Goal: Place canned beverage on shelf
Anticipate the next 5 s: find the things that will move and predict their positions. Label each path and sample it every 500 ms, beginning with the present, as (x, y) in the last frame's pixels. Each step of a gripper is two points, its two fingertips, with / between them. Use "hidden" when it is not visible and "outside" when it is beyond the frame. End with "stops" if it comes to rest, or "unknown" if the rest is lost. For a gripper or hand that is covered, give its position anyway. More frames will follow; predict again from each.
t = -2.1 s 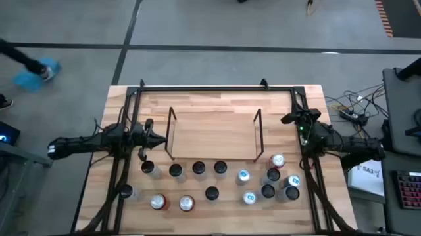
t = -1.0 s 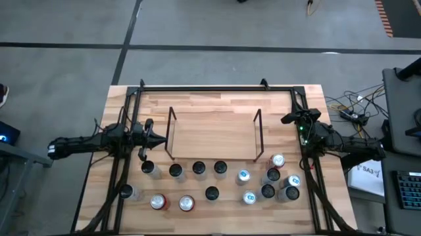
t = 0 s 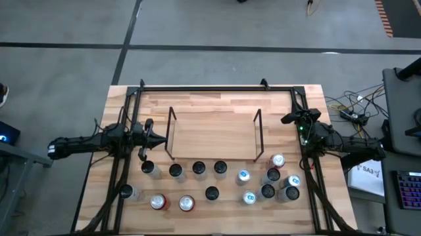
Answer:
robot's left gripper: (167, 140)/(167, 140) (167, 140)/(167, 140) (167, 134)/(167, 134) (164, 131)/(164, 131) (165, 129)/(165, 129) (172, 132)/(172, 132) (185, 142)/(185, 142) (195, 144)/(195, 144) (200, 148)/(200, 148) (192, 141)/(192, 141) (193, 142)/(193, 142)
robot's right gripper: (290, 102)/(290, 102) (290, 102)/(290, 102) (290, 102)/(290, 102) (275, 109)/(275, 109) (278, 102)/(278, 102) (267, 100)/(267, 100) (258, 101)/(258, 101) (249, 121)/(249, 121) (239, 137)/(239, 137) (235, 147)/(235, 146) (237, 154)/(237, 154)

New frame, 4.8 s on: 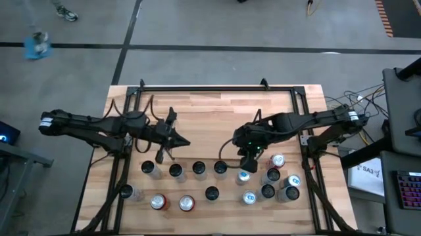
robot's left gripper: (191, 143)/(191, 143) (199, 144)/(199, 144) (196, 151)/(196, 151) (186, 157)/(186, 157) (180, 149)/(180, 149) (180, 147)/(180, 147) (180, 143)/(180, 143) stops
robot's right gripper: (238, 154)/(238, 154) (234, 154)/(234, 154) (228, 157)/(228, 157) (221, 162)/(221, 162) (222, 167)/(222, 166) (221, 173)/(221, 160) (238, 180)/(242, 165) (243, 186)/(250, 172) (242, 180)/(249, 167) stops

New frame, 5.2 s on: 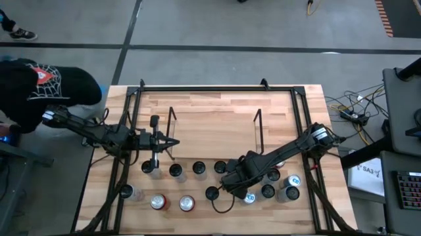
robot's right gripper: (241, 181)/(246, 170) (241, 178)/(246, 169) (236, 157)/(240, 147) (229, 132)/(233, 123) (226, 123)/(229, 114) (230, 129)/(233, 120) (232, 131)/(235, 123) (230, 132)/(234, 120) (223, 119)/(229, 108) (226, 139)/(227, 137) (234, 131)/(234, 131)

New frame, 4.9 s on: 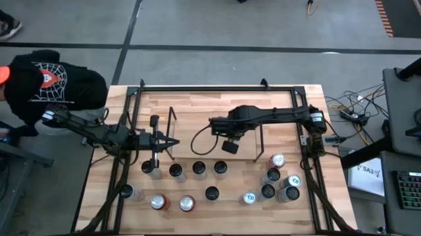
slim silver and blue can: hidden hidden hidden (231, 125) (233, 124) (236, 123) (239, 124) (243, 124) stops
robot's right gripper: (233, 132)/(233, 132) (233, 128)/(233, 128) (233, 125)/(233, 125) (221, 123)/(221, 123) (223, 116)/(223, 116) (227, 117)/(227, 117) (230, 117)/(230, 117) (235, 118)/(235, 118) (238, 119)/(238, 119) (240, 126)/(240, 126) (242, 123)/(242, 123)

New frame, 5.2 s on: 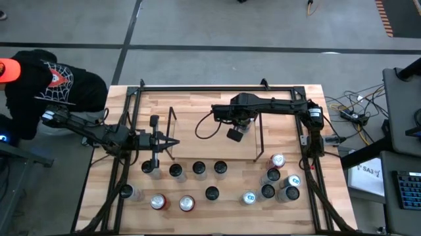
robot's left gripper: (180, 142)/(180, 142) (180, 142)/(180, 142) (180, 142)/(180, 142) (180, 142)/(180, 142) (180, 142)/(180, 142) (192, 151)/(192, 151) (198, 157)/(198, 157) (180, 166)/(180, 166) (174, 173)/(175, 174) (174, 166)/(176, 182) (175, 162)/(176, 180)
robot's right gripper: (243, 122)/(243, 122) (245, 120)/(245, 120) (245, 119)/(245, 119) (233, 127)/(233, 126) (231, 148)/(231, 147) (247, 152)/(247, 152) (249, 157)/(249, 157) (250, 162)/(250, 162) stops

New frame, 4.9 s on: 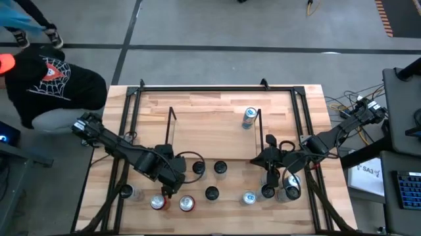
robot's left gripper: (174, 162)/(176, 180) (176, 161)/(178, 179) (177, 163)/(179, 180) (177, 165)/(179, 177) (177, 161)/(179, 173) (178, 133)/(181, 145) (187, 114)/(193, 123) (197, 115)/(202, 124) (199, 116)/(204, 126) stops

